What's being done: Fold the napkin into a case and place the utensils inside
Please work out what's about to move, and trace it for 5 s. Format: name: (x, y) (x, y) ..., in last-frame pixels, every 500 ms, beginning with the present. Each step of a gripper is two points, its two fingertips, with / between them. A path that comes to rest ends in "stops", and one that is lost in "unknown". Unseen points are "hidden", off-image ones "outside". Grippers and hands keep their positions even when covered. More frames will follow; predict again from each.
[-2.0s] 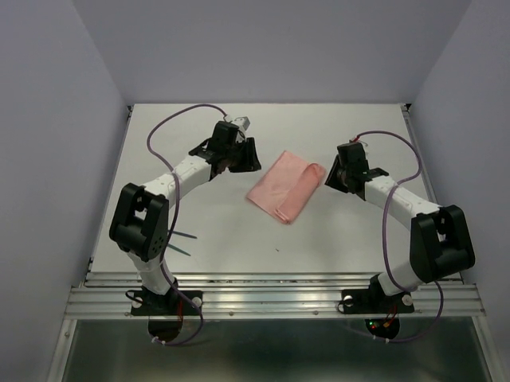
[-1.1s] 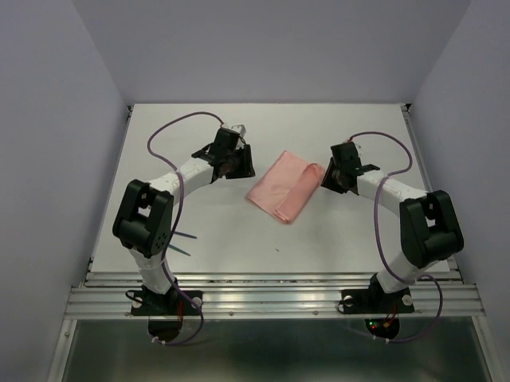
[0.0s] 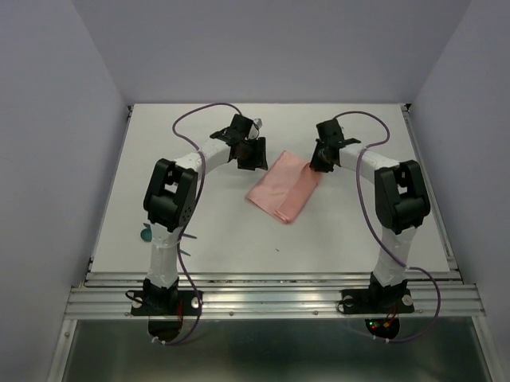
robot's left gripper: (256, 169)/(267, 168) (259, 168)/(270, 168) (262, 169)/(272, 169) (266, 167)/(272, 167) (272, 170)/(272, 170) (277, 167)/(277, 167) (285, 162)/(285, 162) (299, 167)/(299, 167) (300, 175)/(300, 175) (284, 176)/(294, 173) (257, 154)/(268, 151)
robot's right gripper: (313, 168)/(316, 169) (311, 169)/(312, 169) (311, 168)/(312, 168) (311, 168)/(312, 168) (311, 168)/(312, 168) (311, 167)/(311, 168) (310, 167)/(311, 167) (308, 166)/(308, 167) (307, 167)/(307, 167) (305, 167)/(307, 169) (303, 169)/(307, 171)

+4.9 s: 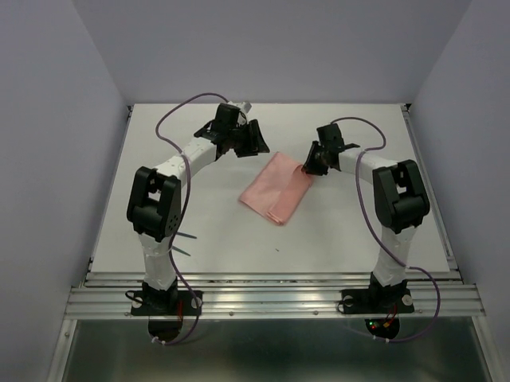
pink cloth napkin: (277, 188) (277, 188) (280, 192) (281, 194) (283, 195) stops
robot's left gripper: (259, 154)/(269, 151) (246, 183)/(256, 180) (246, 206)/(255, 204) (250, 207)/(253, 206) (254, 206)/(254, 206) stops
robot's right gripper: (303, 169)/(307, 171) (303, 164)/(309, 166) (281, 208)/(287, 209) (285, 218)/(287, 219) (285, 219)/(287, 219) (282, 217)/(285, 218) (278, 223)/(286, 220) (278, 225)/(287, 220) (285, 220)/(286, 219) (283, 217)/(283, 217) (282, 221)/(282, 221)

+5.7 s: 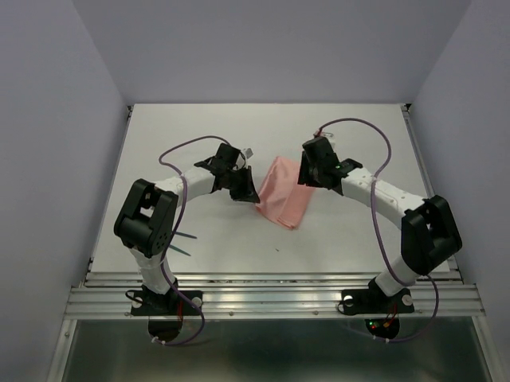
robot's left gripper: (259, 201)/(259, 201) (264, 195)/(264, 195) (263, 201)/(263, 201) (261, 200)/(265, 200) (263, 158)/(273, 158) (266, 172)/(274, 171) (273, 171)/(277, 171) (265, 168)/(272, 168) (269, 171)/(274, 171) (276, 172)/(276, 172) (289, 162)/(289, 162)
robot's right gripper: (300, 179)/(311, 180) (299, 184)/(300, 184) (312, 171)/(312, 171) stops

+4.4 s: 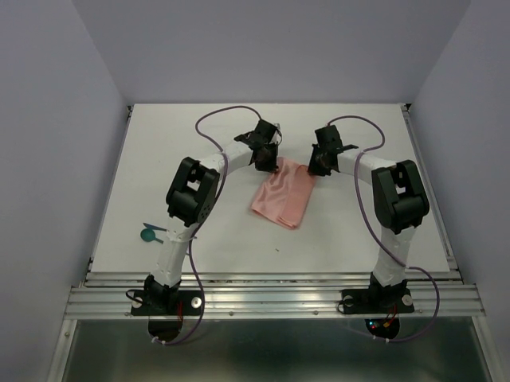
robot's left gripper: (275, 172)/(275, 172) (287, 165)/(287, 165) (299, 167)/(299, 167) (301, 179)/(301, 179) (300, 184)/(300, 184) (300, 184)/(300, 184) (300, 184)/(300, 184) (299, 184)/(299, 184) (298, 184)/(298, 184) (302, 178)/(302, 178) (302, 176)/(302, 176)
robot's right gripper: (311, 173)/(311, 173) (310, 173)/(310, 173) (309, 174)/(309, 174) (307, 175)/(307, 175) (307, 178)/(312, 180) (307, 172)/(321, 181) (314, 181)/(321, 186) (313, 181)/(313, 181) (306, 179)/(306, 179) (303, 178)/(303, 178) (302, 178)/(302, 178)

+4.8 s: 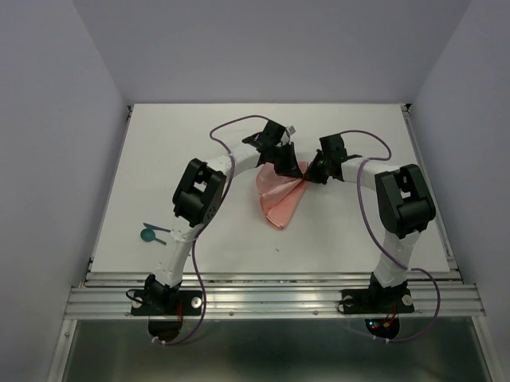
robot's left gripper: (302, 177)/(302, 177) (300, 179)/(300, 179) (299, 181)/(299, 181) (299, 181)/(299, 181) (299, 181)/(299, 181) (296, 180)/(299, 180) (275, 158)/(282, 157) (256, 173)/(266, 172) (269, 175)/(269, 175) (276, 168)/(276, 168) (290, 169)/(290, 169)
robot's right gripper: (302, 178)/(302, 178) (303, 178)/(303, 178) (304, 172)/(304, 172) (302, 172)/(302, 172) (300, 166)/(300, 166) (302, 171)/(302, 171) stops

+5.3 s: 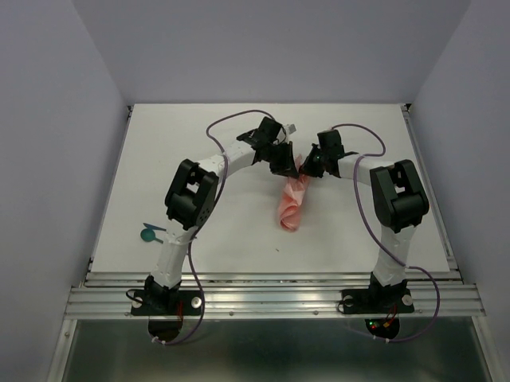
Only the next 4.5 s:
robot's left gripper: (297, 176)/(297, 176) (291, 176)/(291, 176) (291, 168)/(296, 168) (290, 169)/(296, 168) (282, 170)/(292, 170) (287, 174)/(293, 174) (283, 174)/(293, 175) (286, 176)/(294, 177) (288, 177)/(288, 177) (297, 179)/(297, 179)

